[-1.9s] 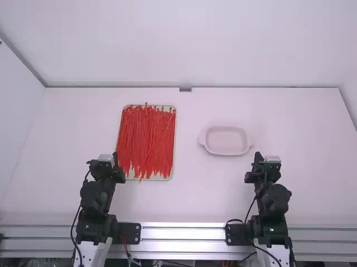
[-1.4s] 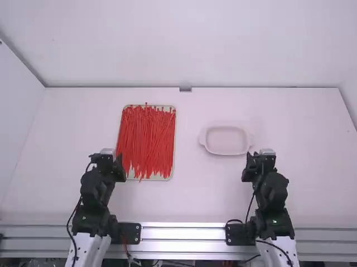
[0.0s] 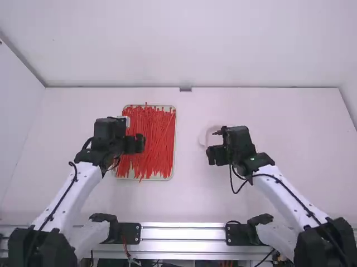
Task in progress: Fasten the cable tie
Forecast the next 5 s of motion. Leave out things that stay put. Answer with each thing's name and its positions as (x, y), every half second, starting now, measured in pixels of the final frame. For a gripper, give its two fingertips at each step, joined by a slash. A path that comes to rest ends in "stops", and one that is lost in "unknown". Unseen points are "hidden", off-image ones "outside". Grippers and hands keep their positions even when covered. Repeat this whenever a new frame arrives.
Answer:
robot's left gripper: (125, 139)/(146, 138) (126, 127)/(147, 126) (126, 116)/(147, 113) (132, 115)/(145, 113) (135, 116)/(142, 115) (138, 117)/(141, 116) (139, 119)/(141, 118) (138, 118)/(139, 118) (136, 113)/(137, 112) stops

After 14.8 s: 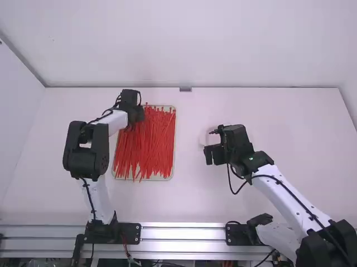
red cable tie: (137, 139) (132, 135) (132, 142) (152, 145) (166, 147) (175, 146) (175, 146) (183, 142) (193, 136) (201, 132) (200, 131)
robot's left gripper: (136, 114)/(136, 114) (122, 91)/(123, 91) (123, 107)/(124, 107) (150, 114)/(151, 114) (166, 115)/(167, 115) (170, 111)/(171, 111) (171, 111)/(171, 111) (169, 112)/(174, 113) (166, 108)/(181, 121) (193, 108)/(200, 127) (192, 102)/(197, 119)
robot's right gripper: (204, 150)/(226, 145) (204, 148)/(226, 143) (192, 146)/(212, 138) (178, 152)/(191, 138) (171, 146)/(182, 133) (169, 147)/(177, 136) (170, 143)/(170, 143) (176, 141)/(176, 141) (195, 129)/(195, 129) (199, 132)/(199, 132) (199, 130)/(199, 130)

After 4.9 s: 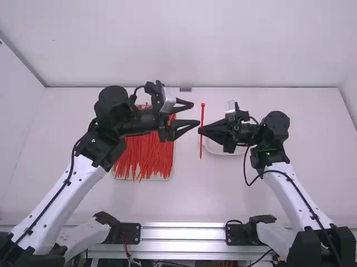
red cable tie: (202, 131) (194, 131) (191, 133) (189, 133) (190, 128) (186, 121) (183, 115) (180, 110) (186, 105) (208, 88) (241, 66)
robot's left gripper: (194, 105)/(199, 122) (188, 101)/(189, 119) (190, 107)/(190, 121) (192, 114)/(192, 118) (190, 111)/(190, 111) (179, 88)/(179, 88) (180, 88)/(180, 88) (181, 87)/(181, 87) (180, 75)/(182, 102) (172, 83)/(184, 104) (167, 82)/(183, 101)
robot's right gripper: (199, 130)/(199, 130) (191, 131)/(191, 131) (187, 133)/(187, 133) (186, 134)/(186, 134) (185, 141)/(185, 131) (184, 149)/(184, 137) (183, 147)/(182, 142) (183, 145)/(183, 145) (183, 144)/(183, 144) (201, 128)/(201, 128) (229, 106)/(229, 106)

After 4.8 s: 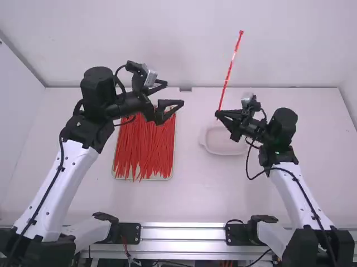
red cable tie: (229, 73) (258, 57) (276, 66) (265, 72) (225, 76) (198, 79) (184, 83) (182, 85) (181, 85) (179, 84) (178, 84)
robot's left gripper: (168, 83)/(183, 102) (166, 81)/(182, 100) (163, 80)/(179, 99) (161, 78)/(178, 96) (154, 70)/(173, 84) (154, 64)/(173, 75) (157, 56)/(172, 67) (157, 52)/(164, 56) (162, 52)/(168, 57) (164, 55)/(170, 61) (165, 56)/(165, 56)
robot's right gripper: (217, 112)/(217, 112) (243, 93)/(243, 93) (262, 97)/(262, 97) (257, 109)/(257, 109) (227, 111)/(227, 111) (208, 114)/(208, 114) (199, 117)/(199, 117) (196, 119)/(196, 119) stops

